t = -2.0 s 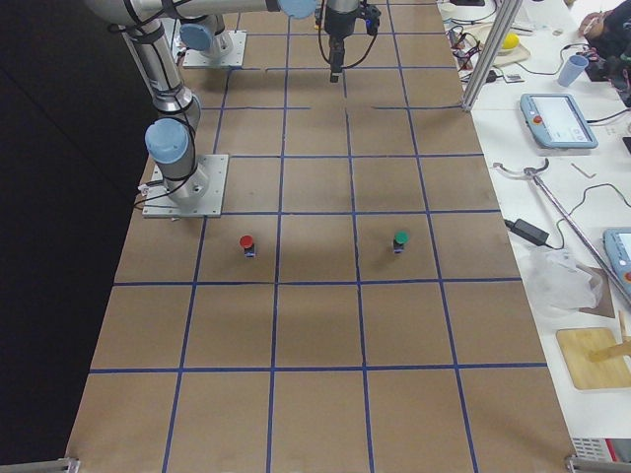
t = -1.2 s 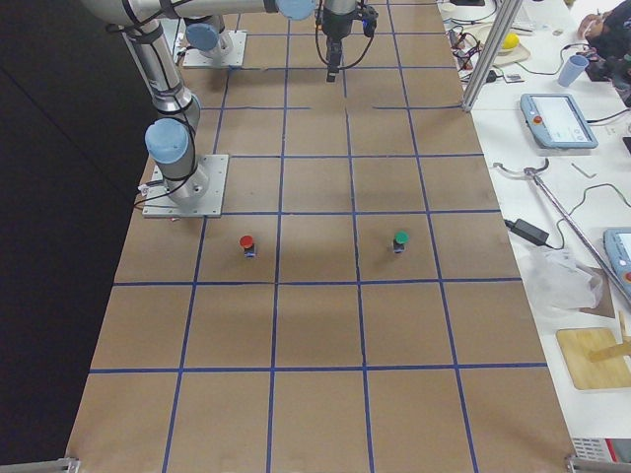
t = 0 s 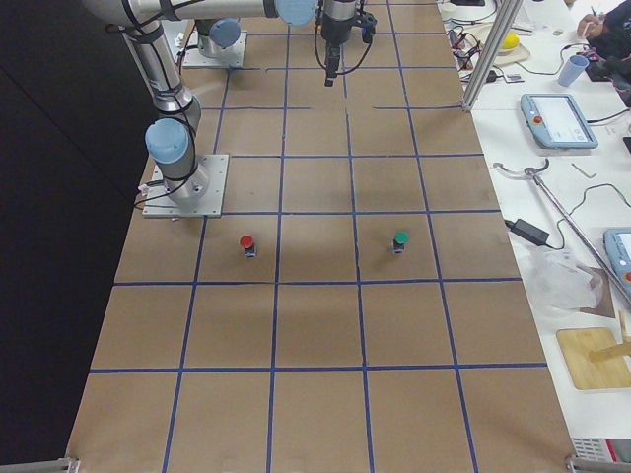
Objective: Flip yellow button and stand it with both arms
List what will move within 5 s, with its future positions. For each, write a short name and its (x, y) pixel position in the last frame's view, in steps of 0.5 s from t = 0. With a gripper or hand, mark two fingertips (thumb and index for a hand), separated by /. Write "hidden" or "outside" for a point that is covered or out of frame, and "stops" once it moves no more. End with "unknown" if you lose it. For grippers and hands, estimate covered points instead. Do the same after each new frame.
bystander's hand: (585, 31)/(577, 27) (589, 27)/(588, 19) (594, 23)/(600, 11) (596, 19)/(602, 7) (597, 15)/(600, 5) (598, 12)/(597, 3) (597, 11)/(596, 3) (596, 11)/(595, 3) (594, 12)/(592, 5) (589, 17)/(582, 12) (585, 21)/(576, 18)
robot's left gripper: outside/(320, 8) (321, 9)/(319, 19) (318, 15)/(316, 23) (319, 16)/(318, 19) (328, 27)/(325, 30) (331, 49)/(327, 52) (331, 62)/(329, 61) (335, 56)/(336, 48) (335, 41)/(336, 31) (332, 31)/(332, 20) (334, 27)/(334, 16)
robot's right gripper: (328, 66)/(328, 85) (329, 66)/(329, 86) (329, 66)/(329, 85) (330, 65)/(330, 85) (333, 65)/(333, 84) (334, 65)/(332, 86) (336, 65)/(331, 88) (342, 56)/(330, 81) (350, 41)/(330, 64) (352, 27)/(329, 49) (350, 17)/(327, 38)

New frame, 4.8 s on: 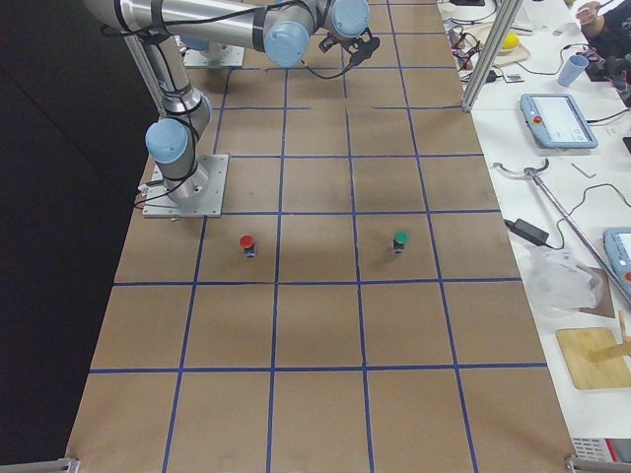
yellow push button: hidden hidden hidden hidden hidden hidden hidden hidden (336, 176) (335, 205) (333, 235)
bystander's hand: (586, 20)/(577, 16) (585, 22)/(576, 20) (585, 23)/(576, 21) (585, 24)/(576, 22) (584, 23)/(575, 20) (582, 23)/(571, 15) outside outside outside outside (572, 8)/(567, 1)
robot's left gripper: (333, 28)/(332, 17) (334, 28)/(334, 16) (333, 30)/(333, 18) (333, 30)/(333, 19) (332, 34)/(332, 15) (331, 35)/(333, 4) (342, 27)/(347, 7) (339, 25)/(346, 26) (333, 18)/(340, 24) (330, 18)/(338, 24) (327, 17)/(335, 23)
robot's right gripper: (353, 21)/(329, 43) (349, 14)/(325, 35) (348, 16)/(326, 35) (344, 21)/(329, 34) (342, 23)/(332, 32) (344, 29)/(334, 38) (352, 65)/(342, 75) (341, 116)/(336, 128) (342, 168)/(345, 179) (340, 208)/(345, 218) (334, 227)/(338, 238)

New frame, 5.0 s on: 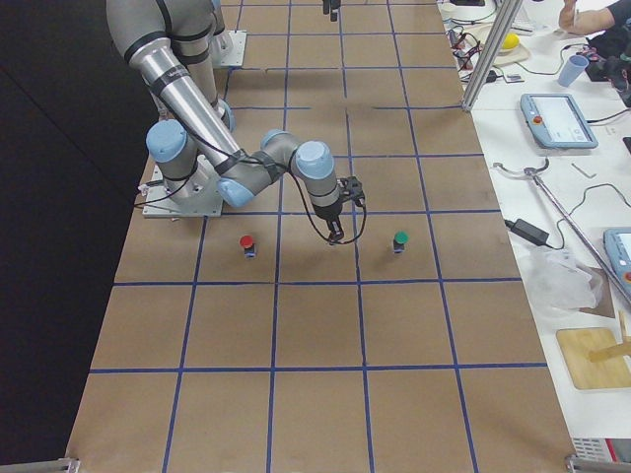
robot's left gripper: (327, 16)/(334, 22) (325, 3)/(329, 13) outside/(328, 1) stops
robot's right gripper: (334, 228)/(338, 239) (328, 231)/(332, 242) (326, 232)/(330, 243) (323, 226)/(330, 247) (326, 214)/(333, 239) (333, 146)/(333, 173) (309, 70)/(310, 93) (306, 67)/(305, 88) (307, 70)/(307, 91) (307, 76)/(306, 95) (308, 70)/(308, 89)

